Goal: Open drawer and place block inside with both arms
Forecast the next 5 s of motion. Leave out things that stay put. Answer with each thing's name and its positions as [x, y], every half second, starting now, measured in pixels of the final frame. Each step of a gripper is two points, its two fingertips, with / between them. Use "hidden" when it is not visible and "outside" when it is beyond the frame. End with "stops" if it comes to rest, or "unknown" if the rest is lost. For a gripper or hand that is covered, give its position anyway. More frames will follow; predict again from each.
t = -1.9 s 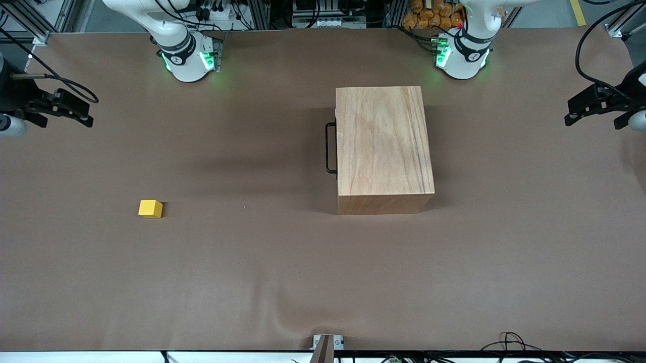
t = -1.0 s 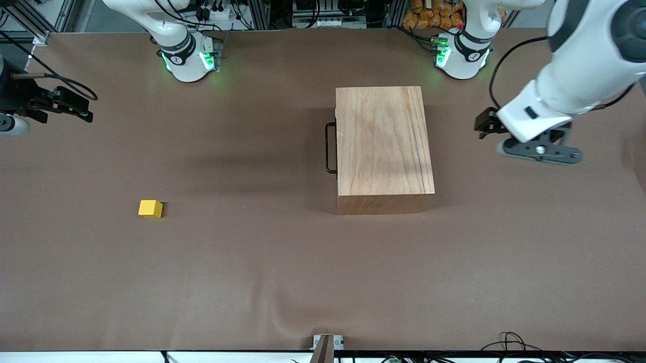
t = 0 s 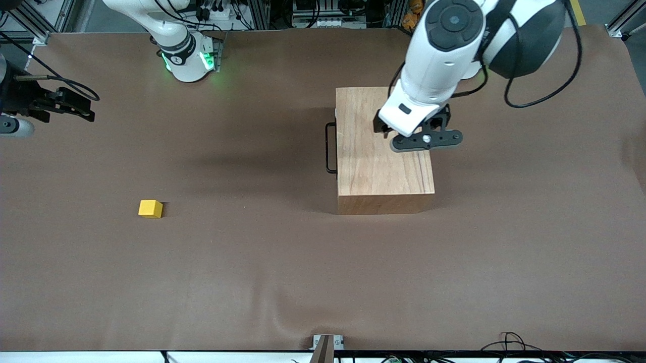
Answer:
robot's left gripper: [386, 134]/[424, 131] [334, 136]/[369, 130] [301, 136]/[333, 131] [287, 135]/[318, 130] [291, 141]/[320, 137] [295, 142]/[323, 139] [303, 142]/[331, 140] [305, 145]/[332, 143] [301, 147]/[329, 145] [299, 150]/[326, 148] [289, 149]/[317, 149]
robot's right gripper: [51, 118]/[92, 118] [49, 119]/[90, 119] [59, 131]/[98, 131] [60, 132]/[99, 131] [61, 132]/[100, 130] [61, 132]/[100, 130] [61, 132]/[100, 131] [62, 133]/[101, 131] [66, 134]/[105, 132] [67, 135]/[106, 133] [77, 152]/[114, 150]

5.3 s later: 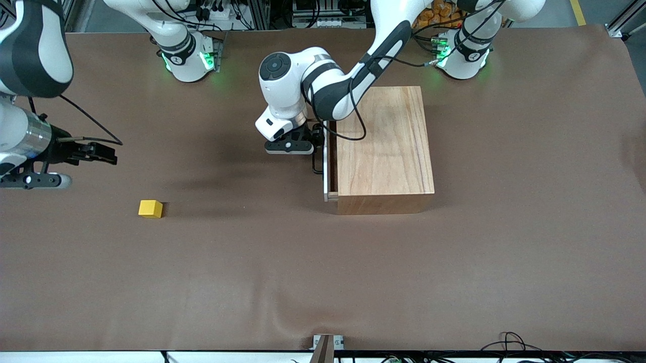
yellow block: [150, 209] [150, 209] [150, 209] [149, 209] [146, 210] [141, 208] [121, 187] [125, 184] [121, 200] [118, 216] [131, 219]
wooden drawer with black handle: [364, 147] [357, 147] [350, 147] [343, 147] [337, 147] [332, 147] [326, 147] stops
robot's left gripper: [285, 149]/[313, 149] [279, 147]/[306, 149] [274, 146]/[301, 148] [265, 143]/[292, 146] [259, 141]/[287, 145] [255, 140]/[283, 145] [249, 138]/[277, 144] [247, 137]/[275, 143] [241, 125]/[270, 131] [248, 122]/[280, 127] [287, 130]/[322, 132]
robot's right gripper: [79, 162]/[114, 162] [92, 196]/[123, 192] [119, 212]/[146, 207] [128, 209]/[155, 205] [140, 210]/[155, 208] [133, 210]/[149, 206] [112, 186]/[128, 180] [120, 181]/[136, 175] [128, 182]/[143, 176] [117, 203]/[133, 199] [114, 229]/[131, 226]

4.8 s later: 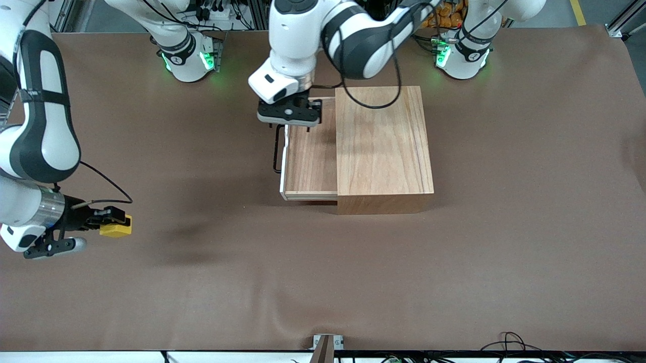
yellow block: [116, 227] [159, 203] [203, 180] [246, 160] [291, 153] [315, 151] stops
robot's left gripper: [271, 125]/[305, 129] [317, 138]/[355, 139] [392, 157]/[432, 160] [459, 164]/[501, 169] [514, 141]/[557, 147] [534, 99]/[580, 105] [551, 86]/[599, 89] [574, 110]/[623, 112] [576, 115]/[624, 117] stops
robot's right gripper: [111, 226]/[128, 222] [130, 219]/[147, 216] [178, 186]/[196, 183] [238, 159]/[257, 154] [282, 151]/[300, 149] [305, 154]/[322, 153] [300, 150]/[328, 150] [269, 148]/[299, 149] [209, 153]/[242, 151] [154, 153]/[187, 153] [95, 148]/[129, 145]

